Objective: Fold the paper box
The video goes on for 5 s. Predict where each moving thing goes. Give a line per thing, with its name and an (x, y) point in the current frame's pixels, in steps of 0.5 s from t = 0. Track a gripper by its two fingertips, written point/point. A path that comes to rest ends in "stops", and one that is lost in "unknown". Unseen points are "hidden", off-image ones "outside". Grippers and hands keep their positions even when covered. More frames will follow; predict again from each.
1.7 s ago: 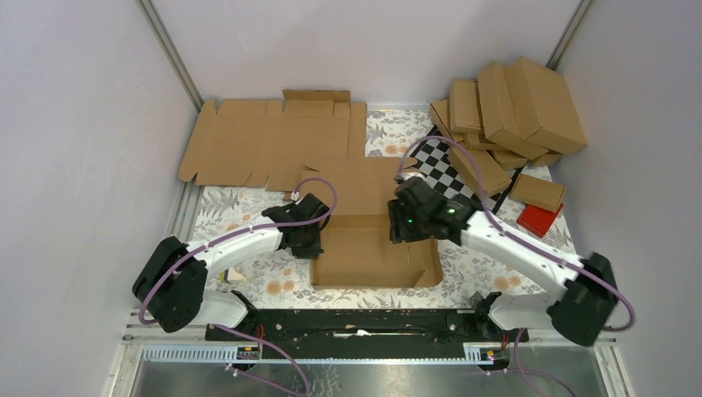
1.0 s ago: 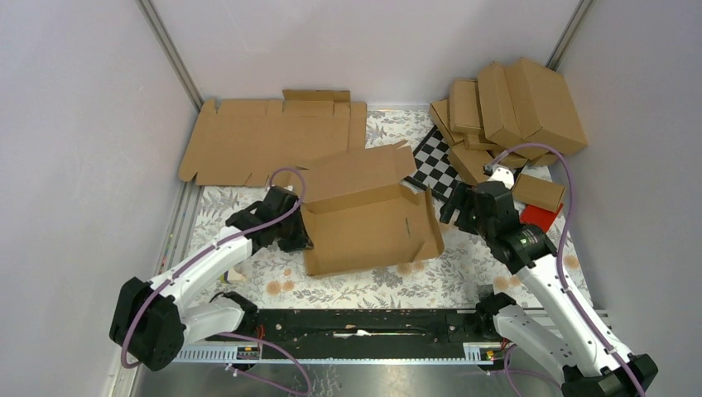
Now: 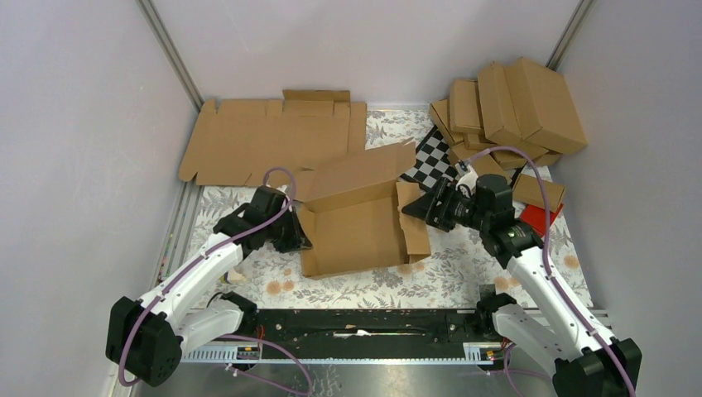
brown cardboard box with lid: (360, 211) (351, 215) (344, 217) (342, 216) (341, 214) (342, 212) (342, 211) (344, 210) (347, 211) (348, 210) (353, 213)
robot's right gripper: (403, 209)/(416, 215) (391, 235)/(404, 238) (385, 253)/(402, 253) (378, 255)/(395, 253) (392, 249)/(403, 247) (393, 238)/(405, 236) (393, 228)/(406, 227) (401, 229)/(401, 229) (400, 232)/(406, 231) (402, 228)/(402, 228) (403, 237)/(415, 234)

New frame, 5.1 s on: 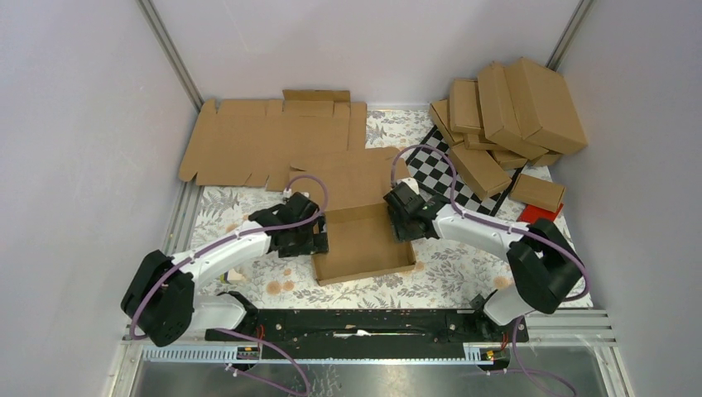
brown cardboard box with lid: (355, 215) (355, 215) (355, 215) (355, 214) (365, 203) (368, 198) (372, 198) (370, 198) (370, 195) (371, 189) (372, 188)
robot's left gripper: (298, 253)/(326, 250) (281, 205)/(308, 192) (279, 199)/(300, 186) (303, 184)/(303, 184) (315, 178)/(315, 178) (313, 180)/(313, 180) (317, 182)/(317, 182) (317, 182)/(317, 182) (295, 181)/(324, 184) (291, 144)/(317, 145) (315, 159)/(316, 160)
robot's right gripper: (400, 236)/(417, 232) (399, 186)/(429, 188) (397, 166)/(422, 171) (399, 176)/(401, 176) (409, 172)/(416, 172) (416, 152)/(448, 152) (417, 153)/(445, 154) (415, 157)/(427, 158) (426, 161)/(426, 161) (426, 155)/(426, 155) (426, 154)/(426, 154)

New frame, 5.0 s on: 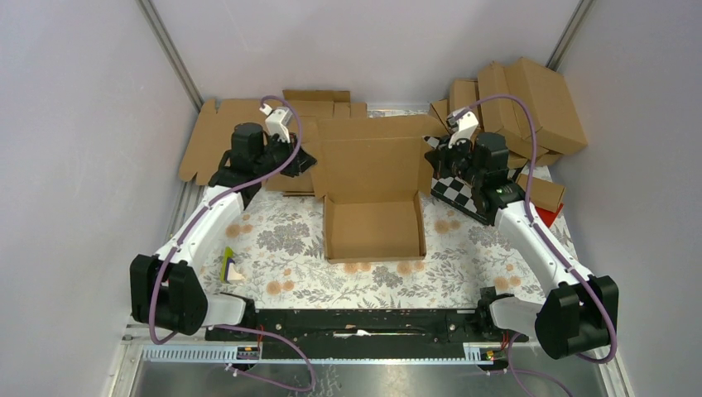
brown cardboard box with lid: (372, 188) (382, 181) (389, 212) (396, 226) (402, 237) (408, 246) (410, 249) (414, 260) stops
robot's left gripper: (316, 160)/(316, 160) (329, 161)/(329, 161) (343, 193)/(343, 193) (345, 211)/(346, 211) (352, 227)/(352, 227) (354, 235)/(354, 235) (355, 236)/(355, 236) (363, 238)/(364, 238) (349, 252)/(364, 264) (328, 244)/(352, 256) (329, 249)/(352, 254)
robot's right gripper: (427, 154)/(427, 154) (432, 146)/(432, 146) (438, 181)/(438, 181) (438, 199)/(439, 199) (419, 221)/(448, 221) (435, 218)/(466, 218) (468, 204)/(505, 206) (432, 226)/(464, 215) (410, 257)/(434, 248) (403, 257)/(428, 259) (407, 241)/(433, 244)

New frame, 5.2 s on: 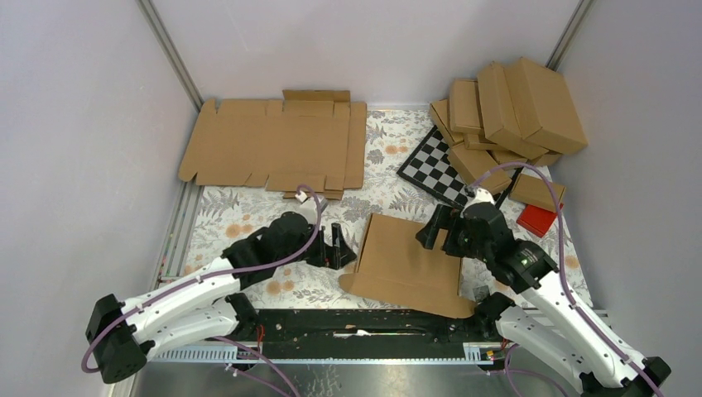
brown cardboard box with lid: (410, 264) (410, 264) (391, 259) (381, 254) stops
robot's left gripper: (333, 250)/(356, 255) (342, 249)/(365, 253) (326, 231)/(347, 230) (322, 229)/(342, 230) (340, 233)/(348, 234) (346, 226)/(349, 226) (358, 213)/(362, 214) (330, 210)/(348, 213) (318, 256)/(335, 256) (322, 268)/(337, 267) (327, 263)/(342, 261)
robot's right gripper: (417, 235)/(445, 241) (444, 249)/(474, 264) (411, 253)/(436, 267) (408, 247)/(434, 258) (412, 255)/(434, 263) (421, 262)/(430, 264) (416, 269)/(430, 272) (416, 240)/(444, 243) (412, 211)/(441, 213) (414, 224)/(439, 226) (419, 228)/(425, 229)

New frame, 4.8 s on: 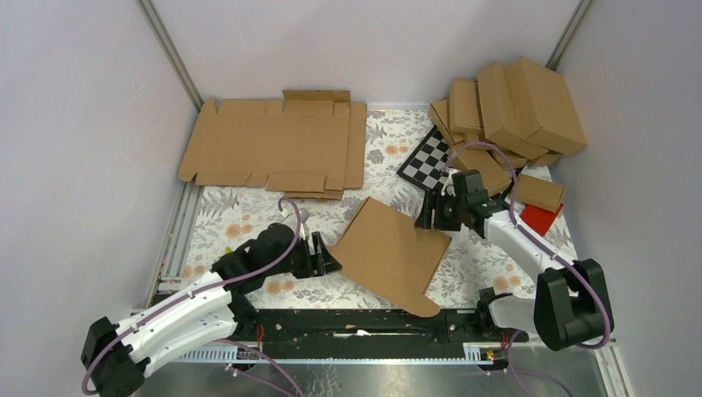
brown cardboard box with lid: (386, 253) (378, 252) (378, 252) (391, 241) (404, 231) (417, 220) (412, 226) (403, 228) (399, 228) (400, 231) (402, 238)
robot's left gripper: (325, 268)/(341, 266) (327, 263)/(339, 261) (319, 250)/(319, 250) (312, 260)/(313, 260) (332, 276)/(332, 276) (398, 237)/(398, 237) (393, 242)/(395, 242) (383, 237)/(384, 237) (378, 230)/(379, 230) (383, 230)/(384, 230) (375, 227)/(377, 227)
robot's right gripper: (416, 224)/(433, 225) (420, 234)/(423, 235) (416, 227)/(422, 229) (416, 228)/(418, 228) (418, 229)/(420, 229) (412, 234)/(414, 235) (413, 238)/(418, 238) (411, 211)/(434, 211) (410, 202)/(437, 204) (382, 239)/(413, 232) (394, 249)/(421, 240)

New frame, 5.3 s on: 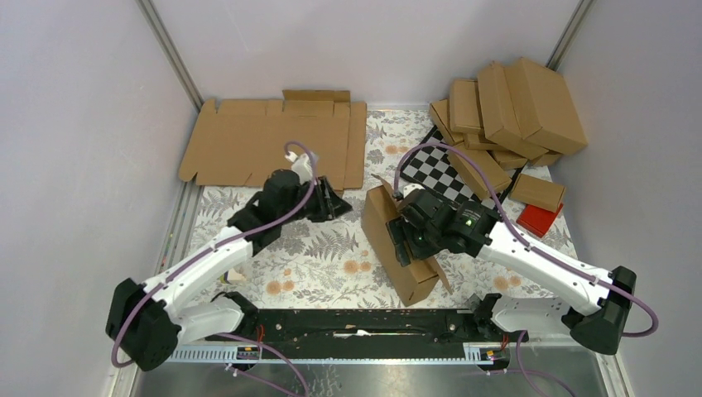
brown cardboard box with lid: (404, 242) (400, 254) (399, 256) (399, 258) (399, 257) (398, 251) (397, 242) (397, 241) (401, 245) stops
robot's left gripper: (344, 207)/(351, 206) (315, 173)/(341, 181) (349, 170)/(364, 187) (353, 180)/(362, 198) (359, 193)/(365, 203) (366, 196)/(366, 196) (365, 188)/(365, 188) (364, 190)/(365, 190) (366, 194)/(366, 194) stops
robot's right gripper: (398, 257)/(422, 247) (402, 270)/(422, 255) (403, 273)/(422, 257) (403, 273)/(423, 257) (403, 273)/(423, 257) (401, 269)/(427, 249) (402, 263)/(429, 244) (400, 259)/(428, 240) (397, 255)/(424, 236) stops

